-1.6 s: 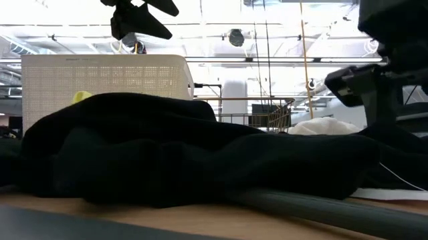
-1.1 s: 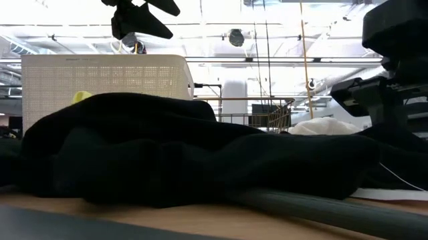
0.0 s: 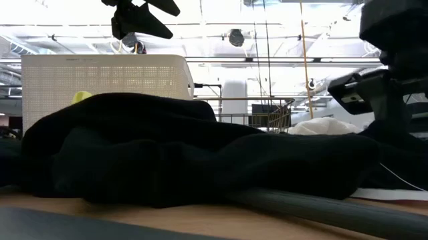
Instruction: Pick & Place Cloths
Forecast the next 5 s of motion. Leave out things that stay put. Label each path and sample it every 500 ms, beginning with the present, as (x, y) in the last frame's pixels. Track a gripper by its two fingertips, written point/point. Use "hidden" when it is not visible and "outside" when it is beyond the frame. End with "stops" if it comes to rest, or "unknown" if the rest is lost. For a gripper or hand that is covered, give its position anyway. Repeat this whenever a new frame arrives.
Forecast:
small black cloth: (392, 155) (383, 157) (374, 158) (341, 106) (308, 54) (302, 16) (323, 3) (282, 10) (280, 8) (269, 7) hidden
robot's left gripper: (172, 35)/(178, 12) (173, 35)/(178, 13) (173, 35)/(178, 13) (173, 34)/(178, 12) outside outside outside outside outside outside outside
robot's right gripper: (424, 155)/(383, 156) (414, 129)/(358, 137) (395, 180)/(350, 177) (370, 147)/(368, 147) outside outside outside outside outside outside outside

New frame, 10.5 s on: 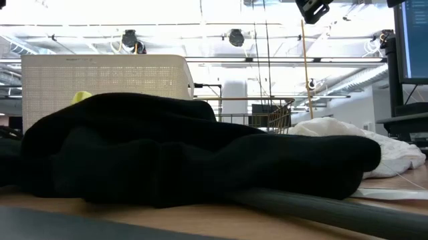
maroon cloth: hidden hidden hidden hidden hidden hidden hidden (416, 27) (313, 8) (283, 11) (262, 14)

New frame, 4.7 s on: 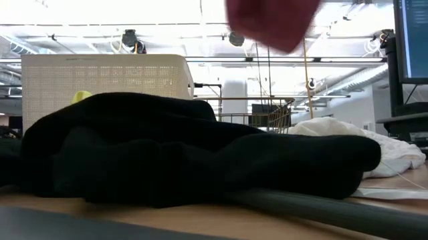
maroon cloth: (272, 12) (256, 16) (240, 20) (224, 23) (155, 23) (198, 10) (216, 37) (234, 64) (248, 86) (246, 90) (245, 94)
robot's left gripper: outside outside outside outside outside outside outside (247, 33)/(247, 33) (254, 55)/(254, 55) (253, 65)/(253, 65) (250, 68)/(255, 67)
robot's right gripper: outside outside outside outside outside outside outside outside/(409, 3) outside/(411, 7) outside/(405, 1) outside

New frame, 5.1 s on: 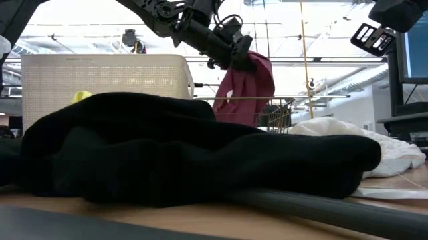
maroon cloth: (245, 95) (247, 97) (247, 99) (246, 108) (257, 133) stops
robot's left gripper: (249, 68)/(255, 67) (248, 73)/(256, 70) (244, 74)/(251, 71) (241, 71)/(249, 69) (248, 47)/(257, 41) (237, 10)/(238, 6) outside (166, 19)/(164, 14) (196, 22)/outside (199, 88)/(188, 59) (179, 155)/(175, 150)
robot's right gripper: outside outside outside outside outside outside outside/(345, 13) outside/(343, 12) (370, 12)/(355, 30) (371, 8)/(356, 26) (372, 5)/(357, 24)

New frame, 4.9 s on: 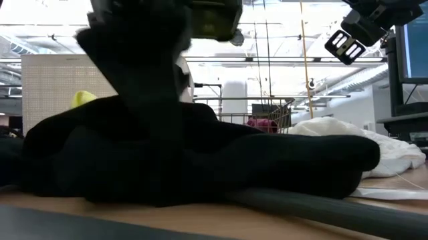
large black cloth: (187, 155) (185, 144) (204, 87) (223, 30) (239, 8) (253, 7) (263, 9) (272, 12) (280, 17) (287, 28) (284, 23)
robot's left gripper: (179, 151)/(175, 146) (190, 123)/(190, 122) outside outside outside outside outside outside outside outside outside
robot's right gripper: (372, 6)/(357, 24) (372, 5)/(357, 24) (371, 4)/(355, 22) outside outside outside outside outside outside (260, 3)/(260, 4) outside

